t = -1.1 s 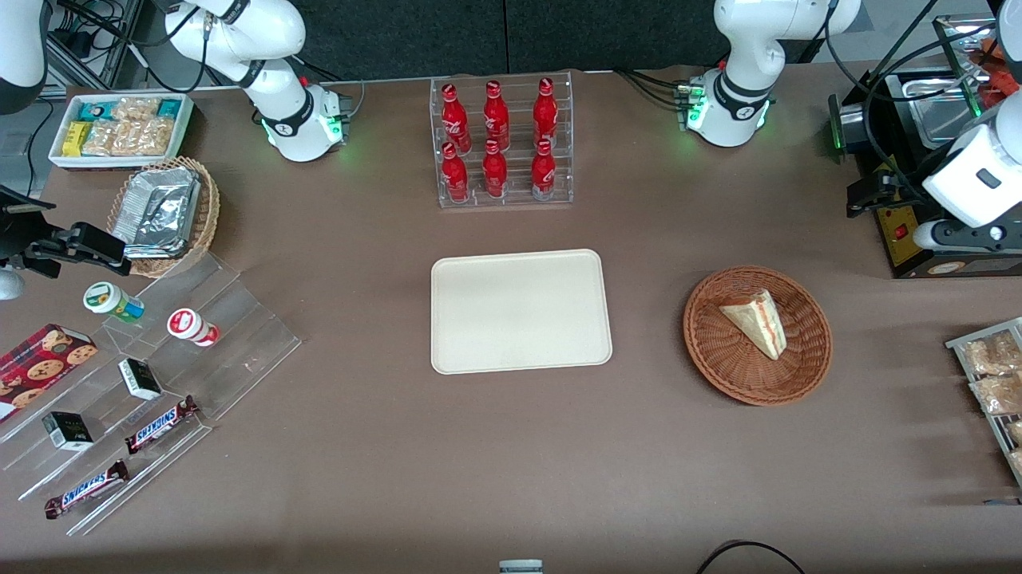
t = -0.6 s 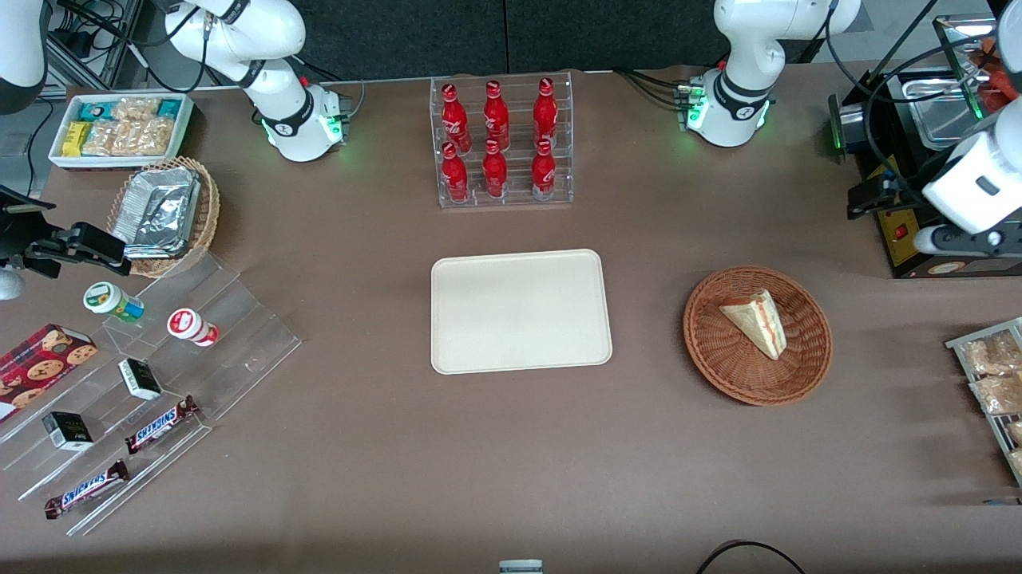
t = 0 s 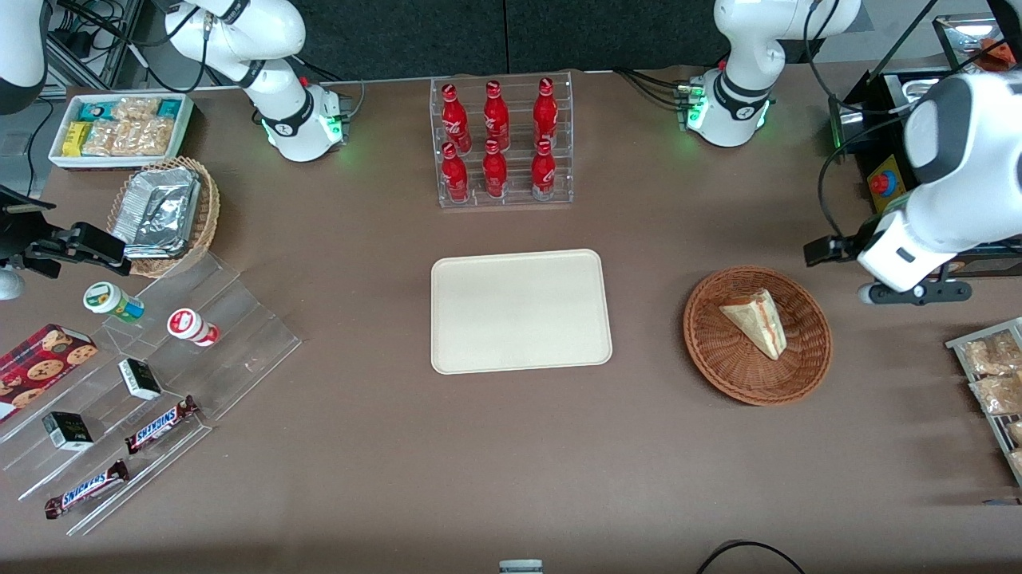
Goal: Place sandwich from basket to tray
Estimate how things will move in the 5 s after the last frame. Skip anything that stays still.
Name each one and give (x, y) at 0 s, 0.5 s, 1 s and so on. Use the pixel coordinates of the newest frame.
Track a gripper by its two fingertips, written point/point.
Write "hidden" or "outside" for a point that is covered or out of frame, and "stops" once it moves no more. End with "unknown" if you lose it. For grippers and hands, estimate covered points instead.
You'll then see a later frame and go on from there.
triangular sandwich: (757, 322) (757, 322) (757, 322) (756, 321) (755, 320) (720, 320) (668, 319) (570, 315) (529, 317) (519, 314) (517, 312)
gripper: (810, 262)/(865, 259) (778, 307)/(819, 285) (751, 323)/(783, 296) (744, 322)/(770, 300) (751, 312)/(760, 304) (740, 301)/(747, 297) (660, 286)/(668, 284) (563, 287)/(570, 287) (527, 297)/(534, 296) (517, 297)/(524, 297) (506, 298)/(535, 297)

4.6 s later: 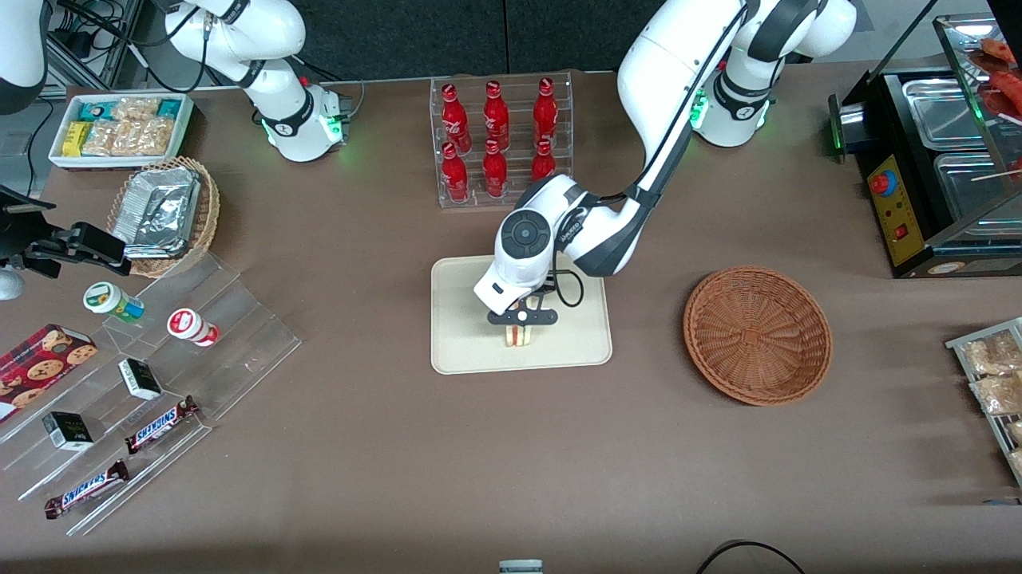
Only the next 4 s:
gripper: (516, 297)/(524, 297) (502, 298)/(539, 298) (499, 300)/(542, 300) (556, 312)/(604, 311) (630, 327)/(680, 326) (696, 321)/(748, 320) (720, 314)/(773, 313) (782, 286)/(841, 284) (829, 228)/(892, 223)

